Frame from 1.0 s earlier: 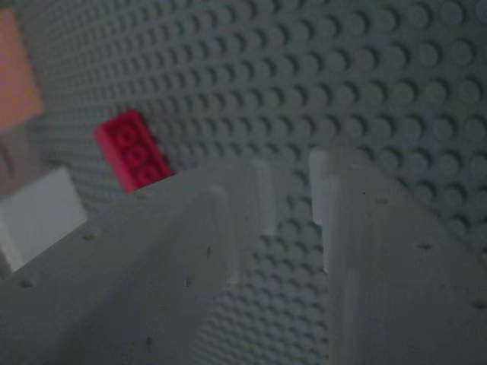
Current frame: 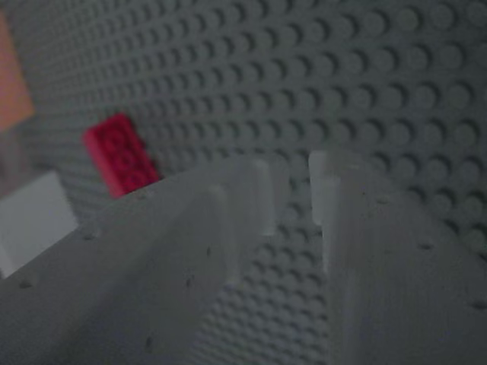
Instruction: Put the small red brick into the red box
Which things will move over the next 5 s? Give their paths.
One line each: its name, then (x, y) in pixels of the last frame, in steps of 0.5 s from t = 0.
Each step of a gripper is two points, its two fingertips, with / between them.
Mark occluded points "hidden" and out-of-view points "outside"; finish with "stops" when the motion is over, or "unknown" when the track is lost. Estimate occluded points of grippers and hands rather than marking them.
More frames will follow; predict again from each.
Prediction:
small red brick: (124, 160) (167, 133) (202, 111) (207, 111) (219, 117) (241, 132) (262, 147) (271, 153) (271, 153) (333, 134) (379, 120)
white robot gripper: (280, 161)/(318, 154) (211, 160)/(318, 154) (150, 160)/(318, 154) (124, 161)/(318, 154) (125, 161)/(318, 154) (168, 160)/(318, 154) (211, 159)/(318, 154) (228, 158)/(318, 154) (228, 158)/(318, 154) (219, 158)/(318, 154) (234, 159)/(318, 154)

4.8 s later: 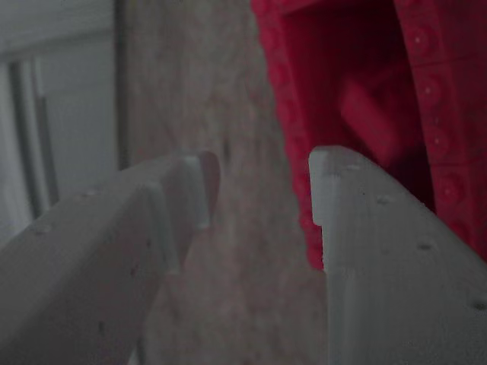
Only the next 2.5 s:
white robot gripper: (212, 157)/(318, 154) (269, 161)/(318, 154) (280, 161)/(318, 154) stops

